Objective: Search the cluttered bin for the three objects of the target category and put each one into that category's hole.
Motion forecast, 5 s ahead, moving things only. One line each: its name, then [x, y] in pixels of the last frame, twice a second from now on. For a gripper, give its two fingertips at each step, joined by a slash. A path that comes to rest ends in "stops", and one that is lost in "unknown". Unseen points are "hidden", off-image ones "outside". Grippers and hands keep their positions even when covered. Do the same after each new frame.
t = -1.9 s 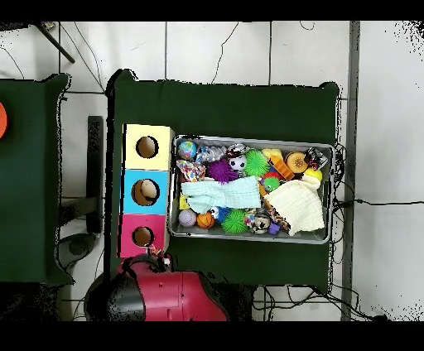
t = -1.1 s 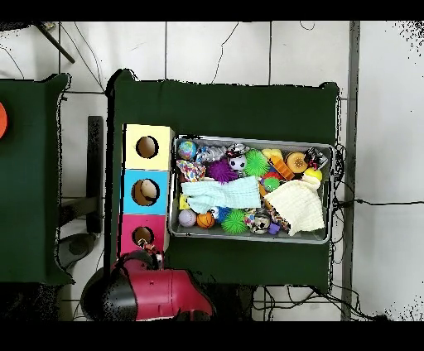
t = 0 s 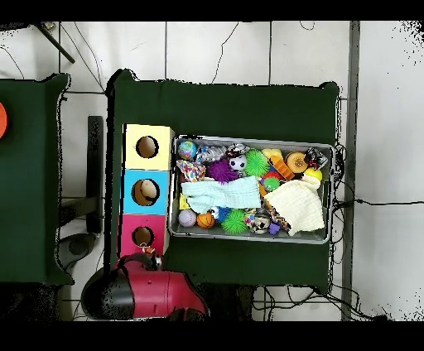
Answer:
small toy figure keychain: [149, 252] [148, 252] [147, 252] [144, 253] [144, 250] [144, 244] [144, 238] [142, 233] [141, 230] stops
gripper: [154, 253]/[155, 253] [153, 253]/[155, 253] [152, 254]/[153, 254] [149, 254]/[150, 254] [149, 251]/[150, 251] [150, 248]/[151, 248] [148, 241]/[149, 241] [146, 234]/[147, 234] [145, 230]/[146, 230] stops

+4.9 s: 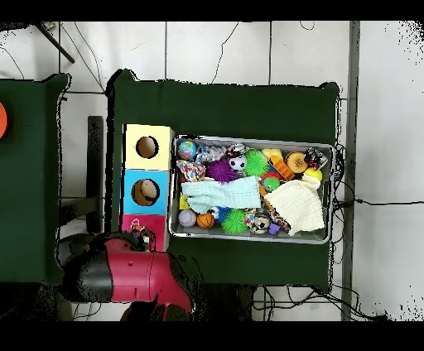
gripper: [144, 230]/[145, 230] [140, 231]/[155, 230] [143, 231]/[157, 230] [143, 230]/[157, 230] [150, 226]/[164, 227] [168, 218]/[183, 220] [181, 213]/[196, 216] [194, 209]/[209, 212] [205, 209]/[220, 212] [213, 209]/[228, 212] [223, 207]/[238, 210]

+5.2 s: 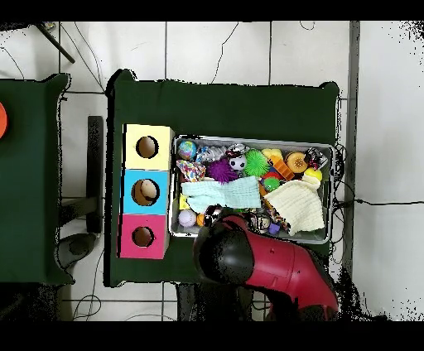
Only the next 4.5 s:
gripper: [228, 207]/[243, 210] [240, 204]/[255, 207] [252, 204]/[267, 207] [260, 204]/[274, 206] [253, 206]/[268, 208] [251, 200]/[266, 202] [257, 194]/[272, 196] [260, 188]/[274, 190] [259, 180]/[273, 181] [251, 172]/[266, 172]

